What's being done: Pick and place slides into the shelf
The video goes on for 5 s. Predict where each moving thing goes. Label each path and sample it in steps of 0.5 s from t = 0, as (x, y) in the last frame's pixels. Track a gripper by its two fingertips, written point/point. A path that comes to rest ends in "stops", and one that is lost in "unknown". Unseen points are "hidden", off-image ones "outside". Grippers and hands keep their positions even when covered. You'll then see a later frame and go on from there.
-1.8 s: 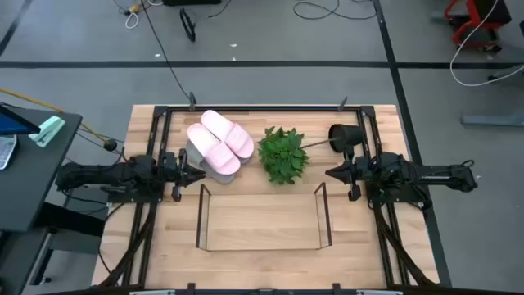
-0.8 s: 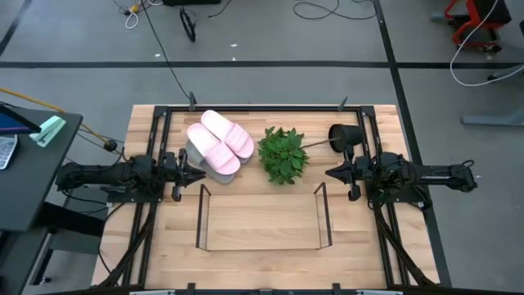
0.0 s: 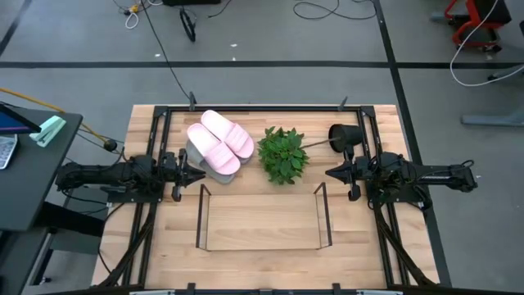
robot's left gripper: (206, 173)/(206, 176) (206, 173)/(206, 176) (206, 173)/(206, 176) (206, 173)/(206, 176) (206, 173)/(206, 176) (206, 173)/(206, 176) (206, 173)/(206, 176) (206, 173)/(206, 176) (206, 173)/(206, 176) (206, 173)/(206, 176) (196, 150)/(196, 151)
robot's right gripper: (325, 173)/(325, 172) (325, 173)/(325, 172) (325, 173)/(325, 172) (325, 173)/(325, 172) (325, 173)/(325, 172) (325, 173)/(325, 172) (325, 173)/(325, 172) (325, 173)/(325, 172) (325, 173)/(325, 172) (327, 170)/(327, 169) (338, 151)/(337, 150)

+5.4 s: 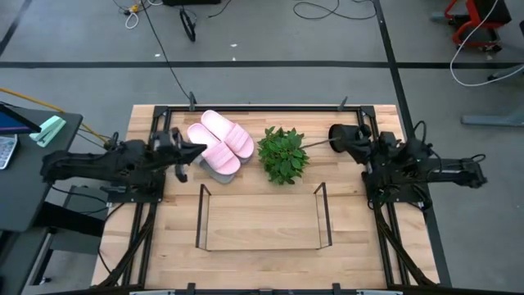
robot's left gripper: (208, 146)/(208, 146) (217, 127)/(217, 127) (215, 104)/(216, 105) (208, 116)/(209, 117) (211, 128)/(215, 130) (213, 140)/(219, 145) (213, 139)/(219, 145) (217, 136)/(223, 142) (219, 141)/(225, 147) stops
robot's right gripper: (340, 144)/(340, 143) (320, 134)/(320, 133) (306, 126)/(306, 125) (297, 136)/(297, 135) (297, 138)/(297, 133) stops

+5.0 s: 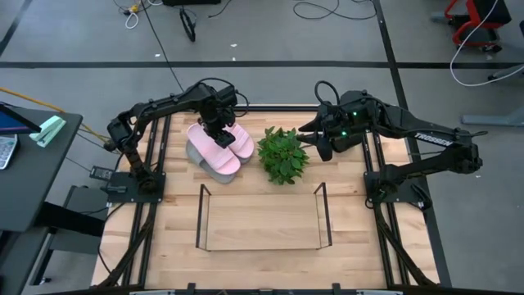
pink slide sandal: (213, 149) (213, 150) (213, 149) (215, 147) (216, 144) (225, 171) (228, 189) (230, 206) (230, 218) (227, 225) (223, 232)
robot's left gripper: (219, 141)/(225, 147) (217, 143)/(224, 150) (214, 151)/(219, 156) (213, 159)/(213, 159) (217, 152)/(217, 152) (223, 177)/(223, 177) (222, 196)/(222, 197) (225, 216)/(225, 217) (224, 230)/(223, 230) (221, 241)/(221, 241) (219, 242)/(219, 242)
robot's right gripper: (297, 139)/(298, 130) (297, 139)/(298, 130) (297, 137)/(299, 129) (297, 136)/(299, 128) (297, 136)/(299, 128) (297, 137)/(299, 128) (303, 166)/(301, 158) (304, 183)/(304, 183) (304, 186)/(303, 186) (300, 193)/(300, 193) (288, 202)/(288, 202)

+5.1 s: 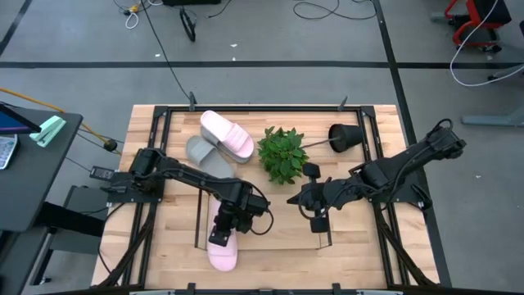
robot's left gripper: (220, 242)/(220, 242) (222, 241)/(221, 242) (221, 238)/(221, 239) (219, 237)/(218, 238) (220, 232)/(219, 238) (219, 228)/(218, 237) (215, 210)/(214, 218) (230, 156)/(232, 164) (233, 127)/(237, 133) (233, 122)/(240, 126) (232, 128)/(239, 132)
robot's right gripper: (288, 203)/(288, 203) (288, 203)/(288, 203) (288, 203)/(288, 203) (288, 203)/(288, 203) (288, 203)/(288, 203) (288, 203)/(288, 203) (288, 203)/(288, 202) (287, 197)/(287, 196) (284, 169)/(284, 169) (282, 160)/(282, 160) (282, 162)/(282, 161)

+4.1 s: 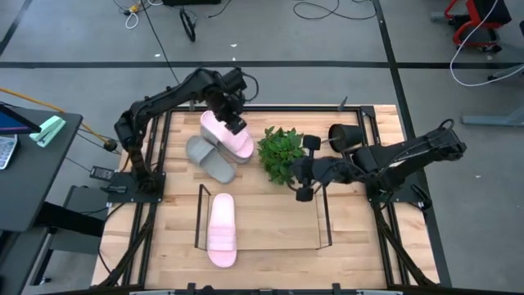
pink slide sandal: (228, 134) (228, 134) (228, 134) (228, 134) (228, 134) (228, 134) (228, 134) (228, 134) (227, 134) (223, 136) (229, 149)
robot's left gripper: (231, 123)/(237, 128) (234, 124)/(240, 127) (232, 128)/(239, 132) (230, 129)/(237, 132) (228, 124)/(237, 128) (229, 126)/(238, 129) (232, 126)/(240, 130) (234, 132)/(242, 135) (238, 133)/(238, 133) (227, 136)/(227, 136) (234, 151)/(235, 151)
robot's right gripper: (284, 165)/(284, 164) (282, 161)/(282, 160) (282, 162)/(282, 161) (282, 156)/(282, 156) (282, 154)/(282, 153) (282, 154)/(282, 153) (282, 154)/(282, 153) (282, 154)/(282, 153) (282, 154)/(282, 153) (282, 158)/(282, 157) (282, 166)/(282, 166)

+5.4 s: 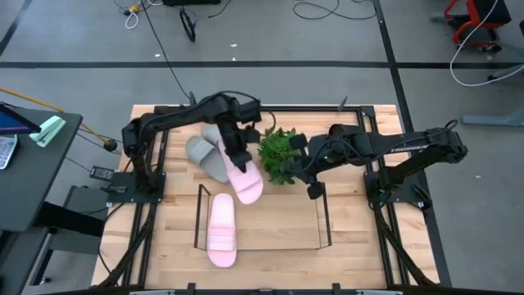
pink slide sandal: (240, 170) (243, 194) (252, 205) (252, 225) (253, 226) (253, 228) (252, 231) stops
robot's left gripper: (245, 172)/(245, 172) (243, 196)/(243, 196) (254, 208)/(254, 209) (254, 229)/(254, 229) (258, 232)/(258, 232) (255, 235)/(255, 235) (254, 236)/(254, 237) (253, 238)/(253, 239) (254, 237)/(254, 237) stops
robot's right gripper: (283, 174)/(283, 174) (286, 188)/(286, 188) (291, 203)/(291, 203) (298, 214)/(298, 214) (301, 217)/(301, 217) (301, 216)/(301, 216) (301, 220)/(301, 220) (297, 237)/(297, 237) stops

